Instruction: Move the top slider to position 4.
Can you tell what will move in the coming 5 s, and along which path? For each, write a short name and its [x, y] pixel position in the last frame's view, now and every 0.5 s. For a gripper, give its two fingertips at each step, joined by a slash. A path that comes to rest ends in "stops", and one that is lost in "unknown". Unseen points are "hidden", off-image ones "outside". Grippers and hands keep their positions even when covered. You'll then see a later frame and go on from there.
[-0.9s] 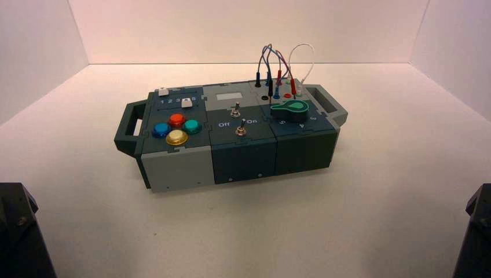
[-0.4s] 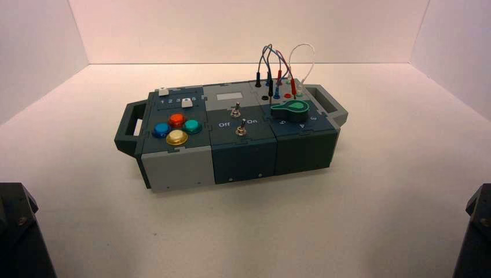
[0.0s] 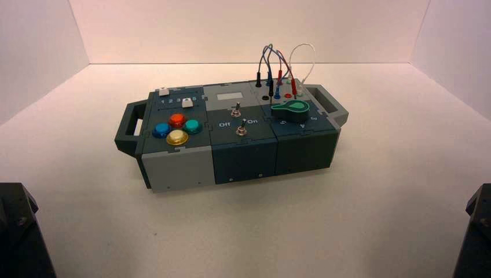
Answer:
robot's left gripper: outside outside outside [112, 27]/[112, 27] [151, 61]/[151, 61] [156, 78]/[156, 78] [155, 81]/[155, 81] [157, 85]/[158, 85] [158, 89]/[158, 89] [158, 89]/[159, 89] [162, 91]/[162, 91]
robot's right gripper: outside outside outside [278, 8]/[278, 8] [275, 20]/[275, 20] stops

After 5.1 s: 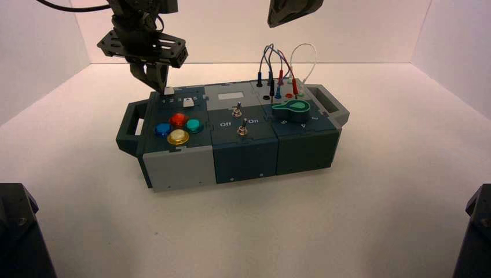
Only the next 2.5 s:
white slider knob: [169, 91] [176, 90] [181, 90] [184, 89] stops
robot's left gripper: [163, 91]/[163, 91] [171, 87]/[171, 87] [177, 89]/[177, 89] [181, 89]/[181, 89] [186, 90]/[186, 90] [169, 86]/[170, 86]

